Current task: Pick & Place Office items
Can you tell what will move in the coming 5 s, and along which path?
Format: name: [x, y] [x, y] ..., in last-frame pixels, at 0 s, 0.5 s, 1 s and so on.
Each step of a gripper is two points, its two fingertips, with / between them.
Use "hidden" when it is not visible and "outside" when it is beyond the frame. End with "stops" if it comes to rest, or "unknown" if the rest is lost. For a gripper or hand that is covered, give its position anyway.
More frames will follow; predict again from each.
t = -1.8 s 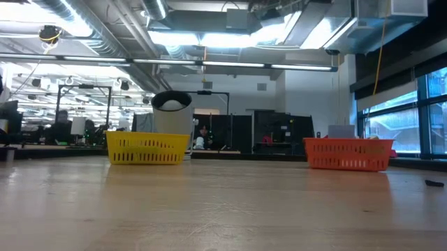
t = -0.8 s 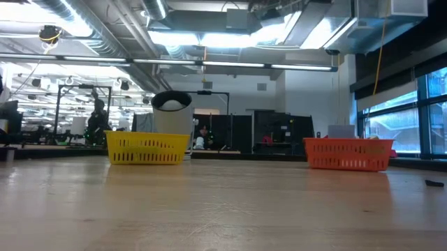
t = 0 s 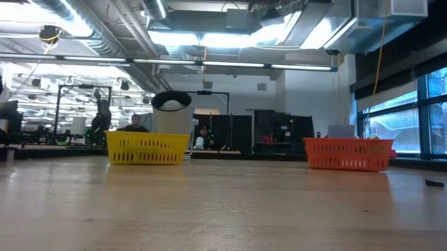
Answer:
small white tape dispenser: hidden hidden hidden hidden hidden [281, 10] [304, 59] [315, 110] [317, 129] [317, 132] [314, 134]
robot's left gripper: outside outside outside outside outside outside outside [132, 24]/[135, 15] [128, 29]/[130, 20] [128, 28]/[129, 18] [128, 27]/[128, 17]
robot's right gripper: outside outside outside outside outside outside [308, 51]/[309, 56] [317, 112]/[321, 116] [318, 131]/[322, 137] stops

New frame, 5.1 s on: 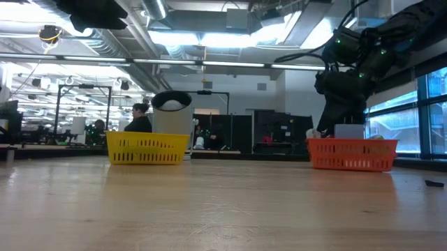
robot's left gripper: [128, 27]/[128, 17] [127, 27]/[127, 17] [122, 17]/[122, 4] [113, 1]/outside [116, 5]/outside [121, 48]/[116, 39] [126, 56]/[121, 47] [126, 59]/[121, 50] [126, 66]/[123, 59] [127, 65]/[126, 57] [127, 68]/[125, 61]
robot's right gripper: [318, 132]/[324, 140] [320, 135]/[327, 141] [305, 102]/[310, 112] outside outside outside/[348, 19] [361, 8]/[346, 26] [355, 30]/[341, 45] [363, 43]/[344, 54] [371, 52]/[349, 61] [359, 65]/[343, 77]

